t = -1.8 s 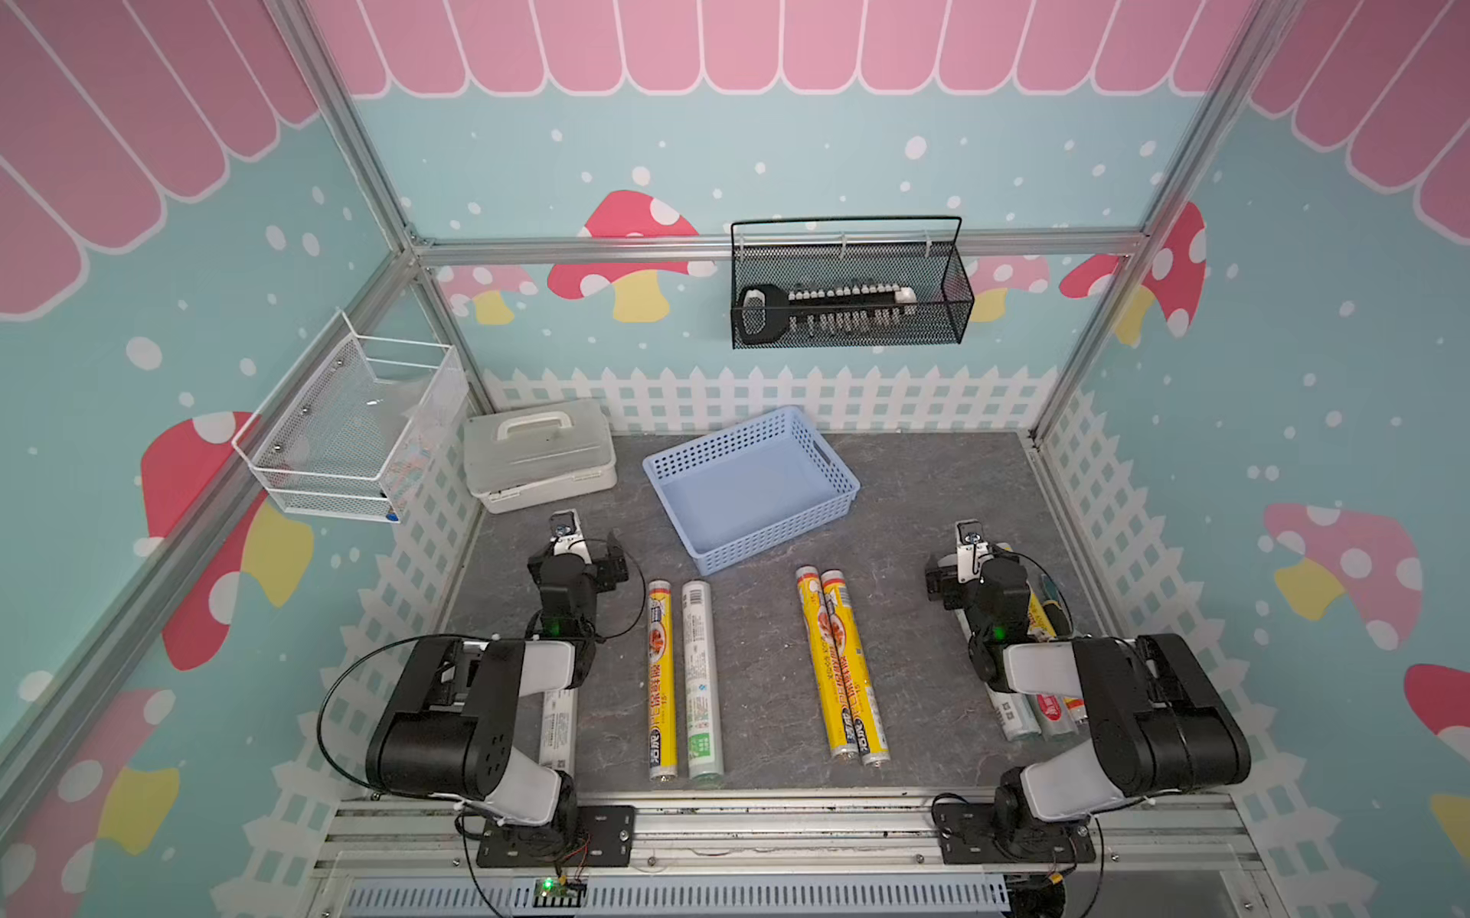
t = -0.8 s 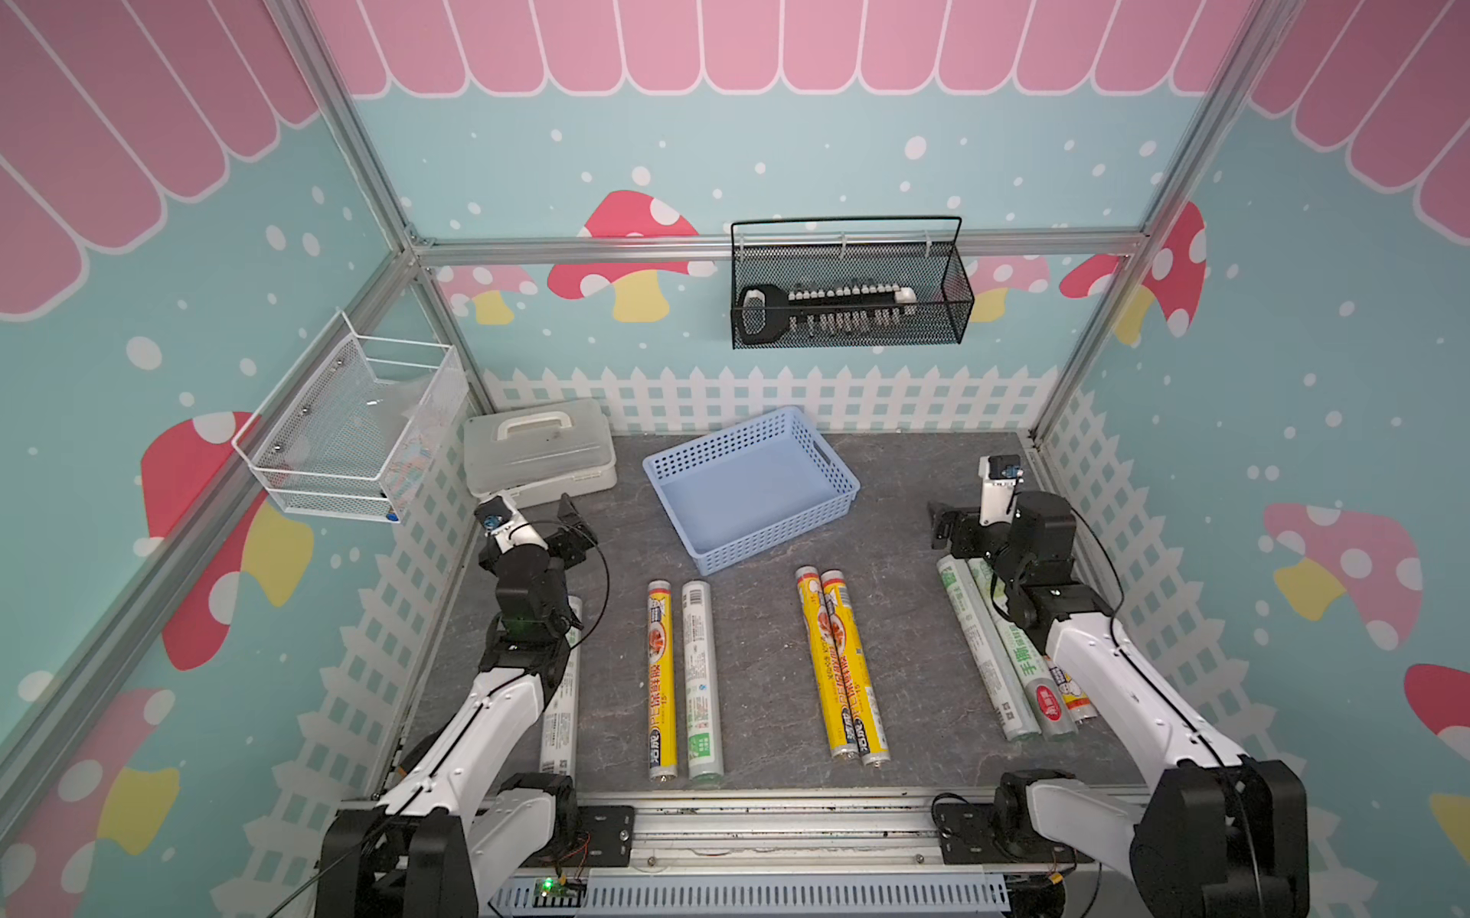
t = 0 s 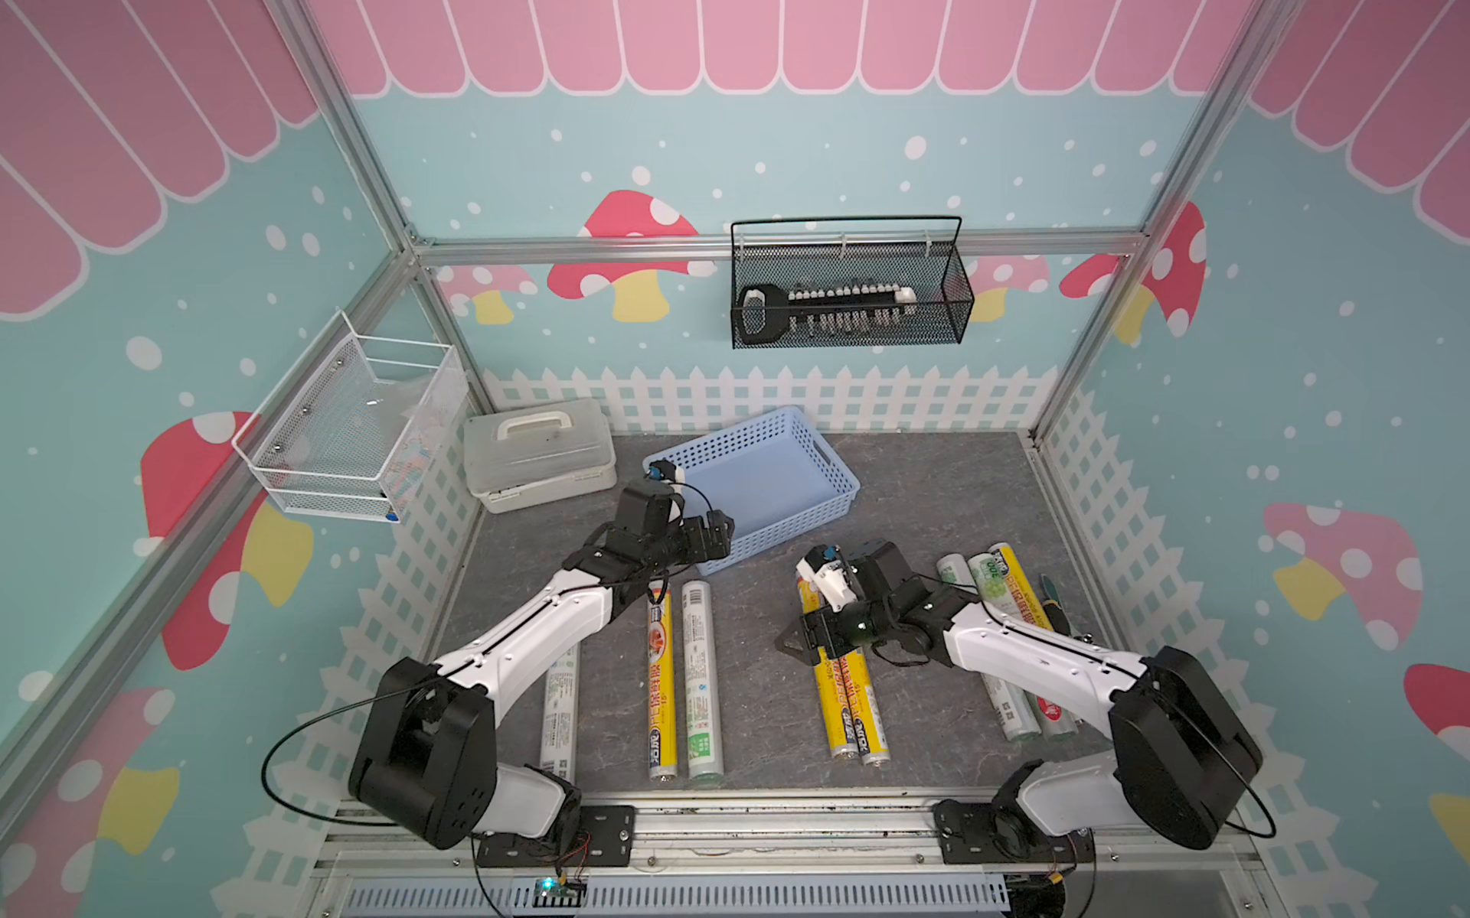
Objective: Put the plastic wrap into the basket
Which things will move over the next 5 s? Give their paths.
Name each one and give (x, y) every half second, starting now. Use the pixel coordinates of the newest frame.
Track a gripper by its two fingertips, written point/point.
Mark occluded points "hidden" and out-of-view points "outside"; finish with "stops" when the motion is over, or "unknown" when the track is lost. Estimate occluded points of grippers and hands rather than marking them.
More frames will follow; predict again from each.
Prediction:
blue plastic basket: (751, 489) (751, 489) (756, 498) (781, 519) (814, 538) (815, 541) (813, 545) (813, 568) (813, 610) (813, 627) (813, 627)
yellow plastic wrap roll: (825, 661) (848, 657) (905, 652) (920, 650) stops
yellow plastic wrap roll: (855, 666) (878, 663) (937, 659) (951, 657) stops
robot's left gripper: (681, 531)/(731, 525) (718, 522)/(768, 523) (759, 550)/(808, 555) (810, 567)/(860, 568) (870, 590)/(916, 579) (792, 524)/(840, 513) (741, 536)/(785, 520) (749, 590)/(796, 583) (735, 647)/(786, 644) (722, 639)/(776, 634) (672, 623)/(714, 614)
robot's right gripper: (778, 644)/(813, 628) (782, 647)/(825, 633) (826, 628)/(877, 619) (863, 603)/(920, 605) (896, 597)/(955, 610) (863, 587)/(915, 598) (837, 546)/(886, 556) (838, 567)/(884, 570) (840, 626)/(883, 626) (854, 631)/(903, 632) (819, 591)/(868, 578)

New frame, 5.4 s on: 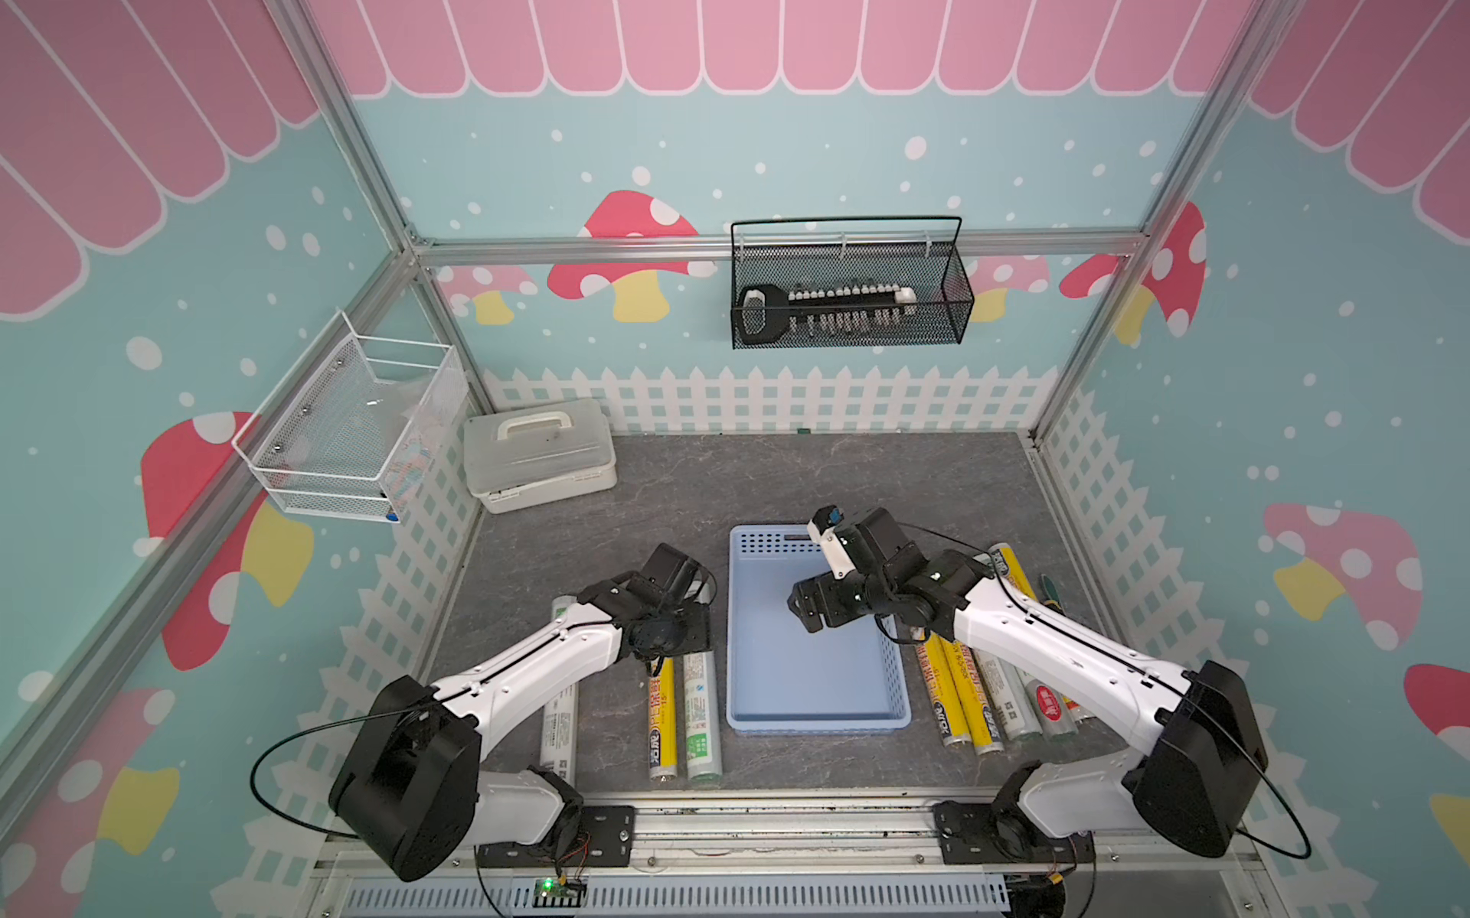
white and green plastic wrap roll: (701, 677) (700, 677) (698, 677) (695, 673) (703, 645) (766, 592) (819, 606) (840, 622) (856, 631) (868, 633) (868, 633)
robot's left gripper: (673, 642)/(711, 635) (678, 661)/(716, 656) (681, 666)/(717, 663) (689, 655)/(717, 653) (684, 621)/(711, 615) (768, 560)/(794, 554) (814, 588)/(838, 581) (839, 606)/(863, 600) (846, 615)/(868, 607) (849, 615)/(877, 603) (850, 601)/(878, 588)
robot's right gripper: (791, 603)/(840, 584) (786, 603)/(835, 585) (789, 605)/(840, 587) (792, 602)/(844, 585) (805, 588)/(862, 574) (851, 564)/(907, 563) (871, 588)/(924, 592) (872, 605)/(924, 609) (876, 614)/(930, 620) stops

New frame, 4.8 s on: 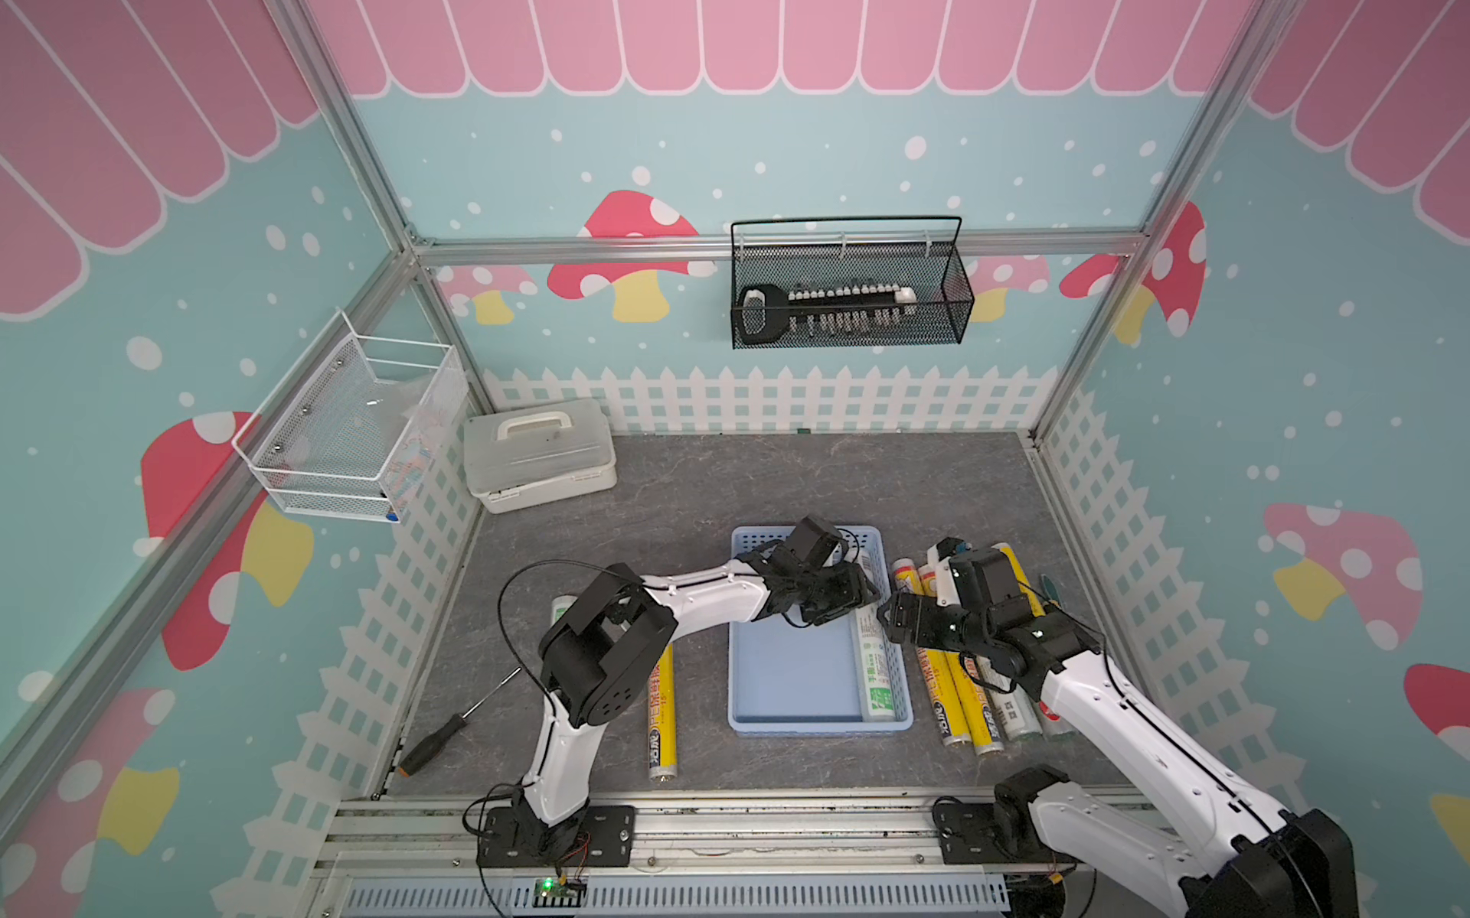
white and green plastic wrap roll: (560, 691) (560, 691) (560, 691) (560, 691) (560, 691) (576, 689) (603, 690) (602, 695) (607, 694) (612, 660) (670, 581)
robot's left gripper: (851, 609)/(879, 597) (822, 578)/(854, 570) (658, 575)/(693, 561) (535, 654)/(583, 612) (537, 681)/(582, 635) (557, 680)/(596, 643) (586, 683)/(626, 659) (584, 692)/(620, 673) (588, 682)/(620, 667) (588, 655)/(616, 643) (651, 562)/(679, 552)
robot's right gripper: (880, 613)/(933, 621) (869, 596)/(916, 601) (793, 589)/(838, 577) (697, 622)/(740, 587) (679, 632)/(722, 597) (679, 631)/(723, 598) (687, 636)/(732, 603) (701, 637)/(747, 604) (705, 635)/(753, 602) (709, 631)/(757, 599) (766, 567)/(822, 555)

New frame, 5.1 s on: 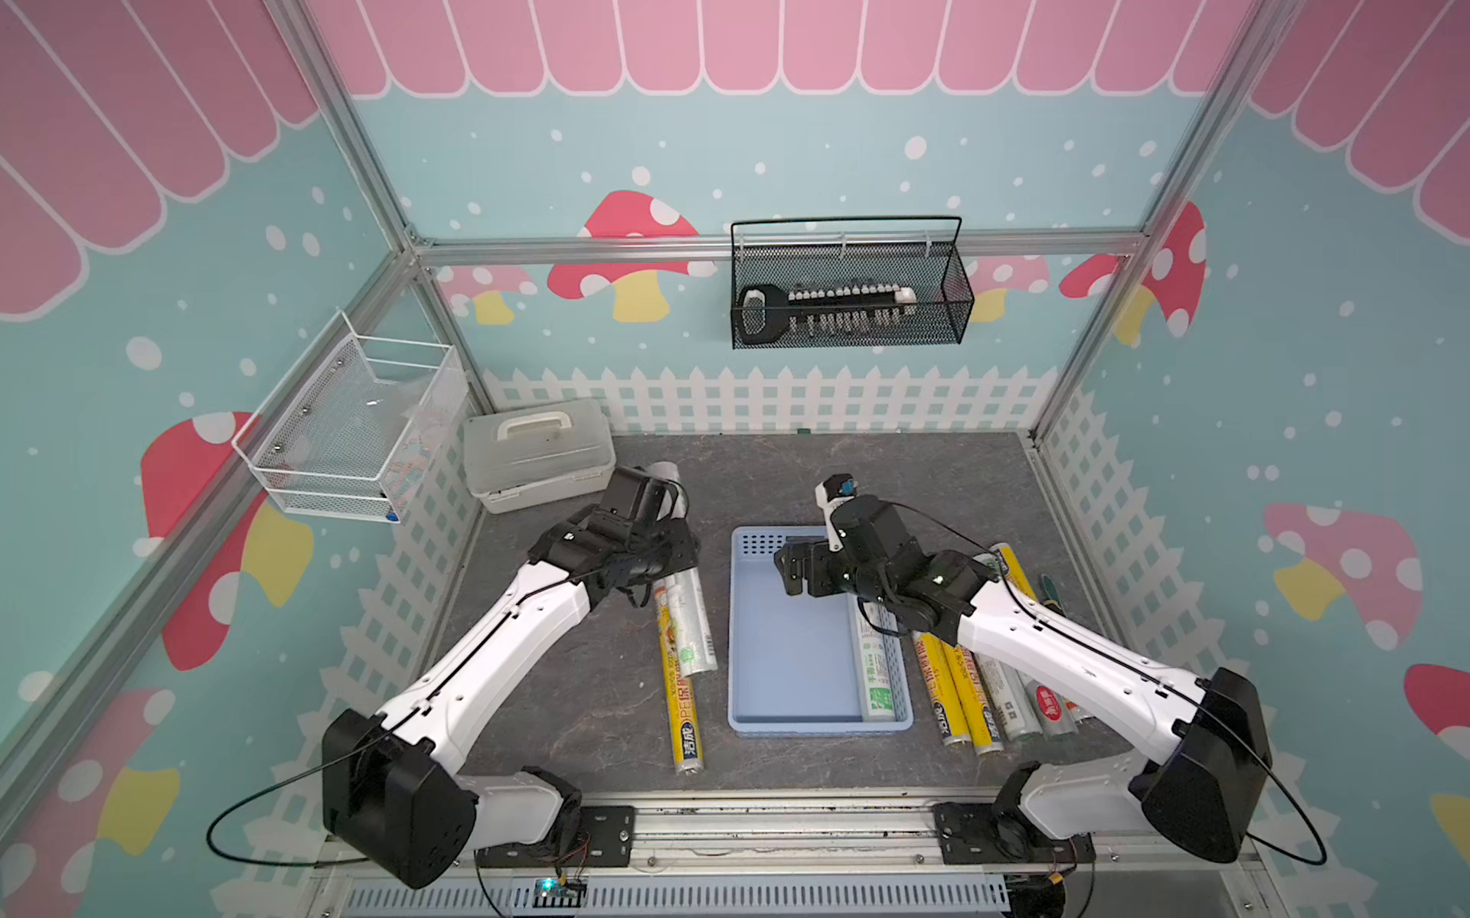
white and green plastic wrap roll: (680, 569) (772, 574) (813, 609) (825, 631) (830, 634) stops
robot's left gripper: (670, 555)/(697, 546) (767, 559)/(792, 552) (805, 594)/(829, 585) (817, 618)/(841, 609) (823, 623)/(846, 614) (825, 620)/(853, 609) (791, 567)/(820, 556) (665, 591)/(698, 571) (621, 627)/(662, 595) (639, 670)/(677, 647) (653, 665)/(693, 650)
robot's right gripper: (777, 557)/(833, 549) (835, 542)/(891, 548) (850, 597)/(904, 601) (852, 599)/(906, 603) (858, 602)/(911, 606) (858, 598)/(911, 603) (851, 569)/(901, 569) (784, 568)/(830, 556) (762, 572)/(811, 559) (758, 571)/(807, 559) (746, 593)/(793, 579)

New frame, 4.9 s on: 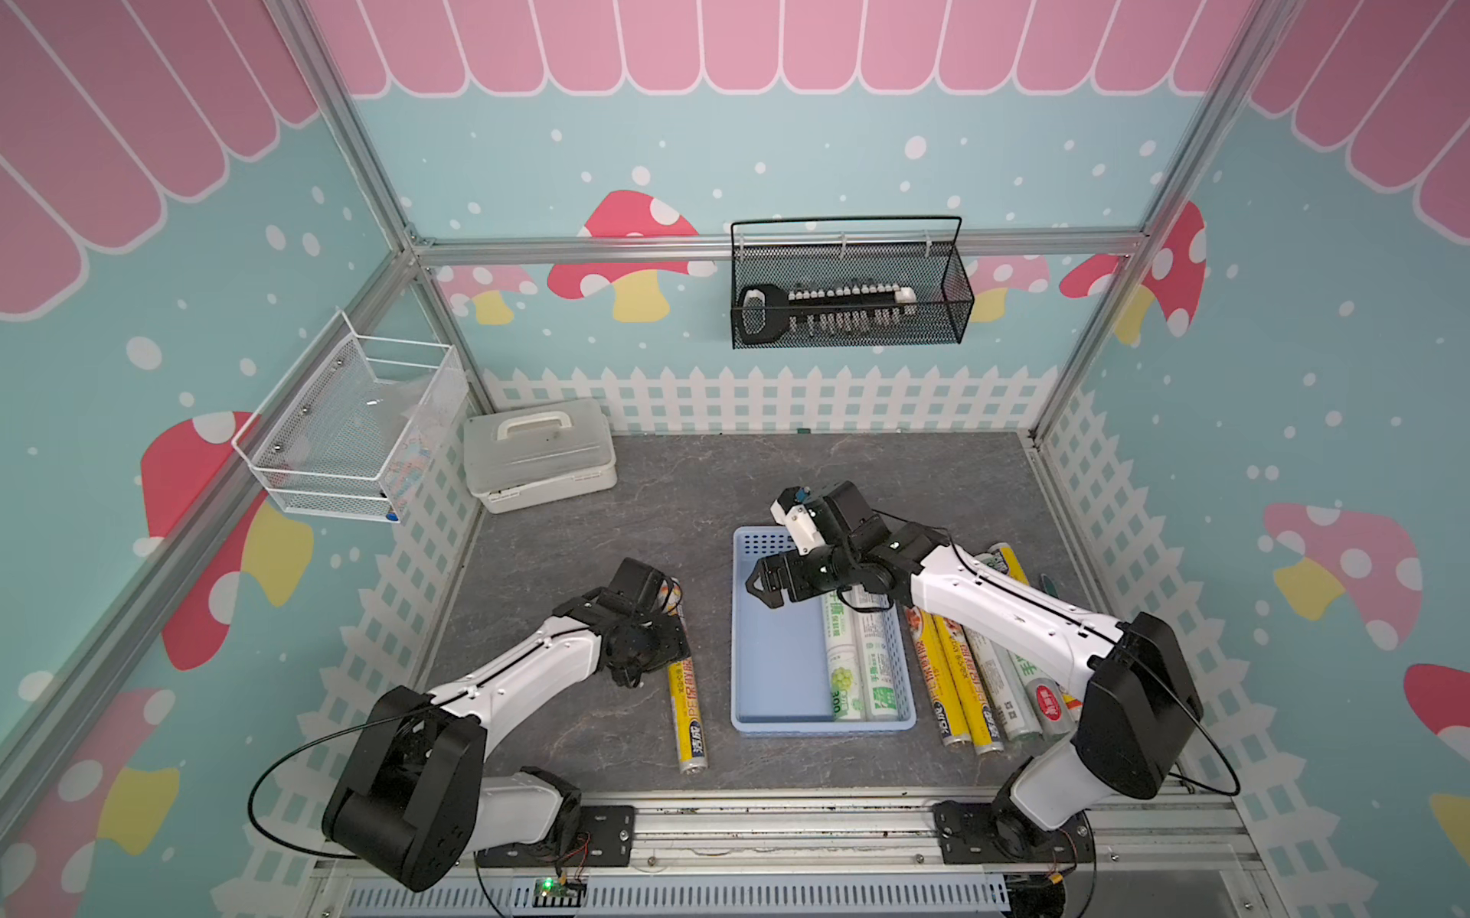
yellow plastic wrap roll: (680, 672) (680, 672) (675, 672) (698, 632) (760, 570) (789, 609) (800, 628) stops
robot's left gripper: (647, 666)/(686, 648) (657, 666)/(696, 652) (660, 662)/(685, 654) (669, 599)/(690, 592) (760, 557)/(781, 552) (792, 596)/(811, 592) (797, 614)/(816, 610) (796, 621)/(816, 617) (796, 624)/(822, 618) (799, 625)/(826, 619) (799, 599)/(828, 595)
robot's right gripper: (749, 586)/(796, 572) (731, 615)/(778, 596) (736, 612)/(785, 594) (756, 591)/(809, 573) (840, 576)/(897, 579) (848, 590)/(904, 591) (844, 598)/(899, 597) (839, 601)/(894, 599) (853, 599)/(911, 596) (912, 593)/(973, 598) (962, 614)/(1007, 623)

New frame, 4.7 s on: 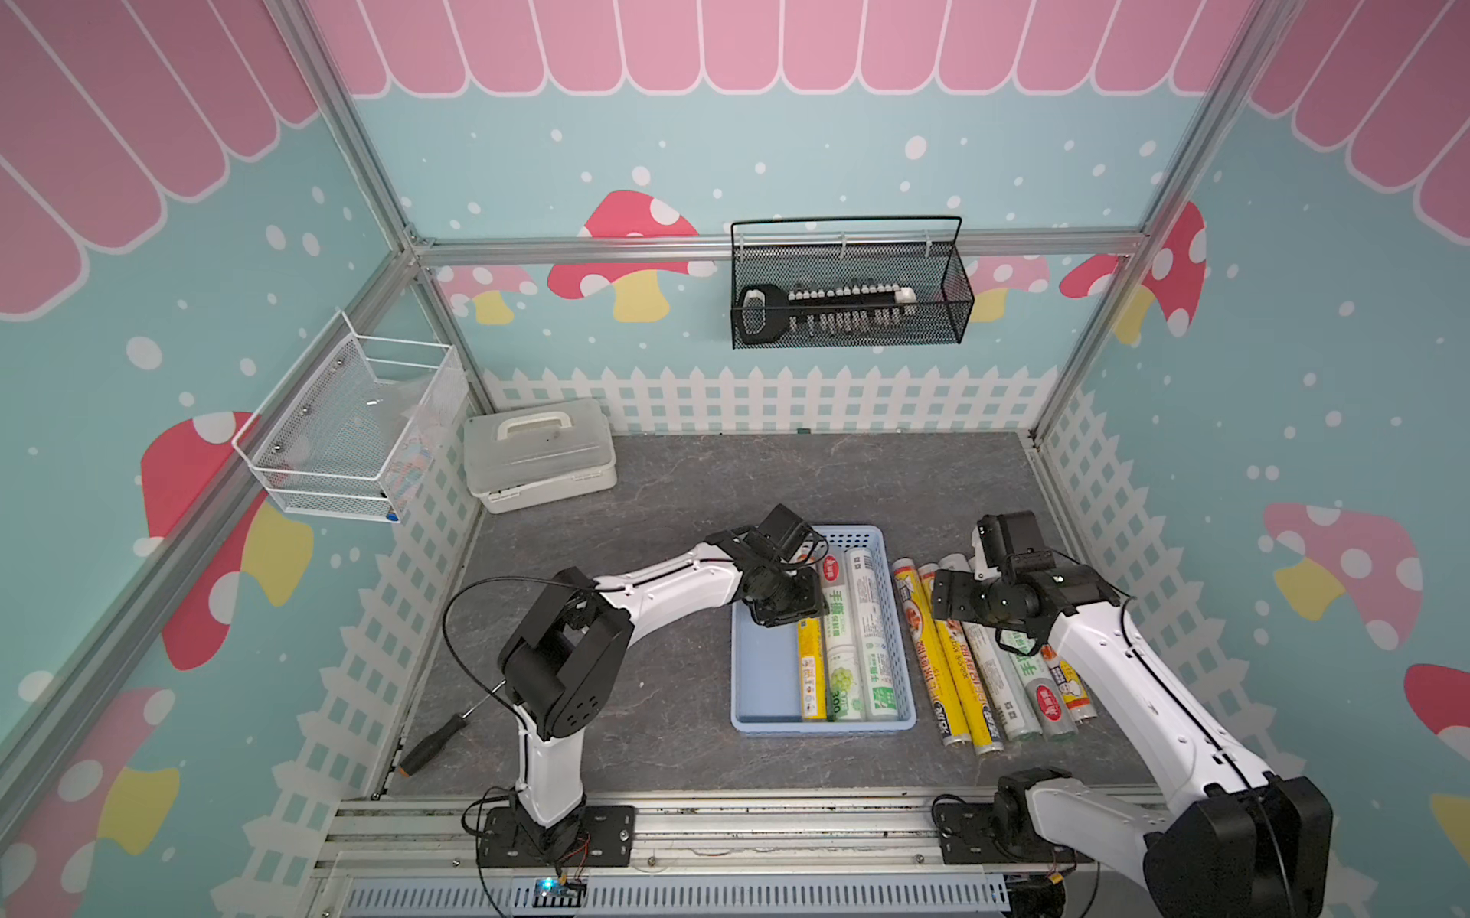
white and green plastic wrap roll: (988, 645) (988, 645) (988, 645) (980, 646) (973, 647) (971, 645) (965, 632) (907, 614) (849, 596) (799, 606) (778, 619)
robot's left gripper: (800, 618)/(828, 612) (799, 594)/(828, 592) (804, 582)/(833, 582) (804, 582)/(833, 582) (804, 583)/(833, 584) (803, 583)/(832, 583) (800, 580)/(828, 580) (764, 562)/(794, 558) (715, 569)/(745, 560) (702, 583)/(734, 571) (705, 584)/(736, 572)
robot's right gripper: (935, 598)/(994, 608) (962, 627)/(1001, 633) (968, 630)/(1002, 629) (961, 635)/(995, 632) (941, 631)/(976, 629) (939, 630)/(967, 627) (953, 605)/(982, 602) (923, 549)/(950, 554) (825, 546)/(846, 551) (778, 575)/(800, 581) (746, 600)/(768, 607)

